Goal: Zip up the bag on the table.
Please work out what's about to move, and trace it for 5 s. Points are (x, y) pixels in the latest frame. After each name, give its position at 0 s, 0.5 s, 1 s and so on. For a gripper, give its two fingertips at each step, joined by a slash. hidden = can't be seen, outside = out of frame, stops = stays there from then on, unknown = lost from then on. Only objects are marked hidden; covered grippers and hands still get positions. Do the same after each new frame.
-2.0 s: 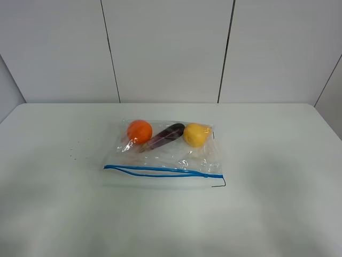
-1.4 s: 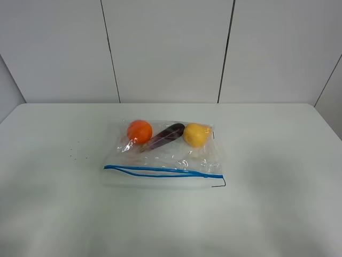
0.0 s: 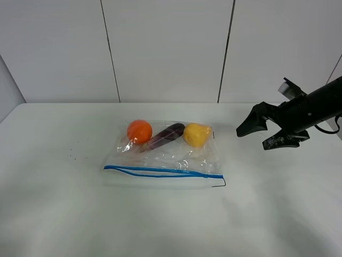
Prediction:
right gripper: (237, 133)/(263, 147) (225, 145)/(246, 159) (213, 156)/(229, 171) (209, 157)/(223, 172) (204, 157)/(218, 172) (202, 158)/(214, 172) (202, 160)/(211, 171) (203, 163)/(208, 171) (210, 161)/(214, 169) stops

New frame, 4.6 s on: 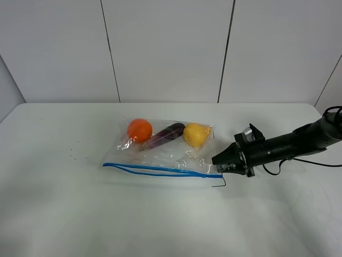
clear zip bag with blue zipper and produce inside: (164, 147) (164, 147) (163, 146) (163, 145) (162, 143) (162, 136) (163, 128) (164, 123) (165, 121) stops
right gripper: (213, 161)/(217, 169) (210, 162)/(215, 170) (207, 163)/(212, 171) (206, 166)/(208, 170) (204, 165)/(206, 168) (204, 154)/(205, 156) (204, 138)/(205, 140) (205, 130)/(205, 133) (204, 127)/(205, 129) (204, 124)/(205, 126) (204, 122)/(205, 125)

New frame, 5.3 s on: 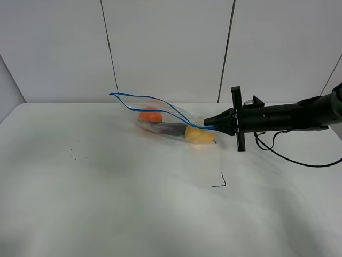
left gripper: outside outside outside outside (179, 86)/(190, 121) (192, 96)/(196, 128) (201, 107)/(200, 128) (203, 110)/(202, 124) (198, 113)/(198, 122) (195, 117)/(195, 119) (194, 118)/(194, 120)
right gripper: (204, 122)/(205, 124) (204, 116)/(204, 119) stops

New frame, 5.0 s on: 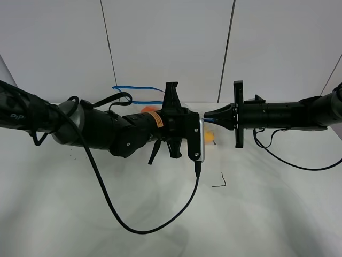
left gripper: (194, 118)/(194, 120) (191, 115)/(191, 117) (159, 99)/(159, 101) (139, 95)/(139, 97) (119, 91)/(119, 93) (111, 87)/(112, 94) (102, 83)/(108, 99) (89, 91)/(100, 108) (90, 107)/(100, 118) (78, 115)/(91, 120) (55, 120)/(79, 122)

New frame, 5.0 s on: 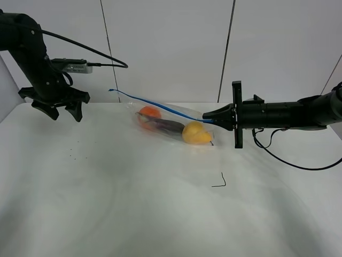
clear zip bag with blue zipper and produce inside: (165, 120) (165, 120) (165, 120) (165, 120) (165, 120) (165, 120) (165, 120) (164, 122) (160, 139) (157, 153) (157, 153)
left gripper: (55, 120)/(79, 122) (47, 131)/(77, 131) (19, 174)/(42, 173) (0, 201)/(20, 200) outside outside outside outside outside outside outside
right gripper: (203, 116)/(203, 118) (203, 116)/(203, 118) (203, 116)/(203, 118) (203, 116)/(203, 118) (203, 116)/(203, 118) (203, 116)/(203, 118) (203, 116)/(203, 118) (203, 119)/(204, 125) (209, 125)/(223, 139) (227, 122)/(255, 134) (249, 118)/(282, 119)

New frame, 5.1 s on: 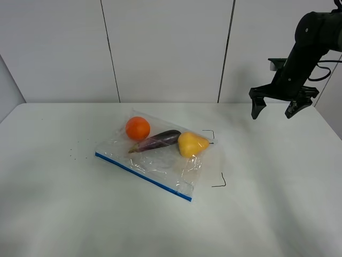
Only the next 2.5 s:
right gripper: (254, 118)/(288, 117) (268, 133)/(306, 132) (310, 187)/(339, 186) (332, 210)/(341, 210) outside outside

